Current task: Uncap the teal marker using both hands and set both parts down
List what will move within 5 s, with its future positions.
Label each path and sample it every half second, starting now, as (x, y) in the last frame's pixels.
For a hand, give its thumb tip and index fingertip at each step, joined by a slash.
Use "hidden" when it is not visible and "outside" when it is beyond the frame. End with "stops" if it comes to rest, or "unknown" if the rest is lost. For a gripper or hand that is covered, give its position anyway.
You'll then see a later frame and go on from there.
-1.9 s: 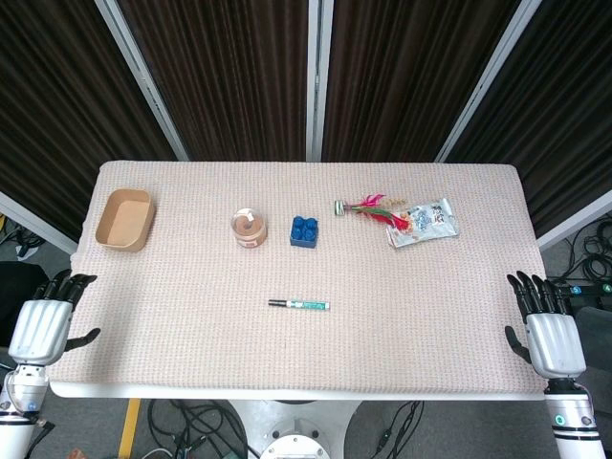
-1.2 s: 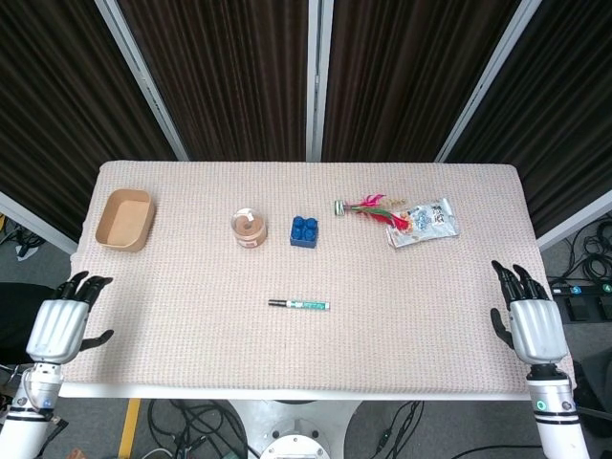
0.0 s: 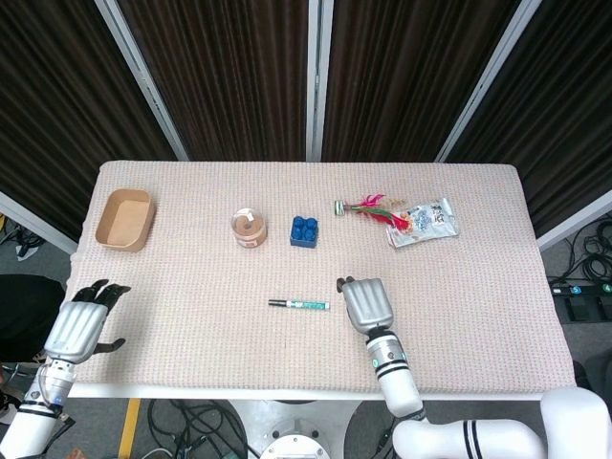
teal marker: (302, 305) (302, 305) (302, 305) (302, 305) (302, 305) (303, 306) (310, 303) (326, 281) (331, 266) (317, 266) (302, 262)
black marker cap: (277, 303) (277, 303) (277, 303) (277, 303) (277, 303) (278, 305) (285, 307) (301, 285) (305, 269) (291, 269) (275, 265)
left hand: (124, 340)/(129, 288) (121, 342)/(127, 291) (118, 345)/(122, 293) (117, 345)/(121, 294) (114, 346)/(118, 296) (113, 348)/(117, 297) (116, 347)/(120, 297) (136, 338)/(141, 288) (181, 320)/(188, 273) (218, 308)/(227, 266) (227, 288)/(230, 250)
right hand: (348, 305)/(339, 290) (328, 308)/(320, 291) (320, 309)/(314, 290) (317, 309)/(311, 290) (313, 309)/(306, 292) (312, 309)/(306, 292) (318, 304)/(312, 286) (337, 283)/(332, 265) (343, 268)/(338, 249) (329, 268)/(323, 248) (314, 264)/(309, 246)

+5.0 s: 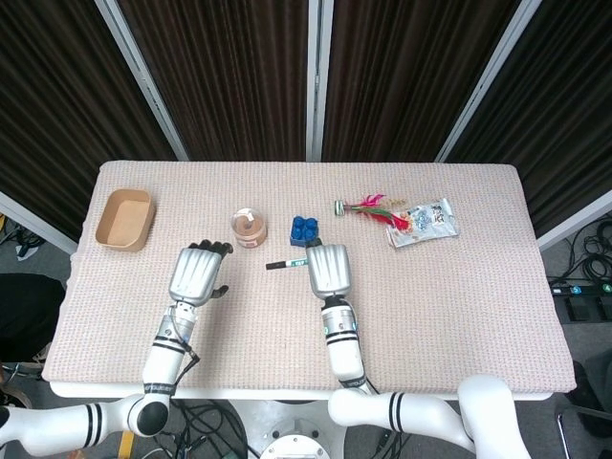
teal marker: (302, 262) (291, 261) (283, 263) (277, 264) (275, 266) (275, 266) (278, 265) (294, 264) (326, 273) (332, 284) (332, 285)
black marker cap: (275, 265) (265, 265) (257, 266) (251, 268) (250, 270) (250, 270) (248, 269) (241, 272) (232, 287) (235, 296) (235, 296)
left hand: (227, 288)/(230, 250) (234, 282)/(235, 247) (241, 278)/(240, 249) (249, 279)/(246, 256) (249, 275)/(247, 260) (248, 276)/(246, 263) (246, 272)/(244, 265) (240, 275)/(237, 268) (231, 291)/(227, 279) (220, 298)/(218, 262) (170, 301)/(164, 259)
right hand: (314, 264)/(309, 246) (303, 263)/(298, 245) (294, 265)/(288, 245) (289, 267)/(283, 247) (287, 268)/(281, 249) (287, 268)/(281, 249) (289, 267)/(283, 248) (305, 266)/(300, 247) (338, 273)/(332, 254) (353, 276)/(348, 251) (417, 286)/(411, 243)

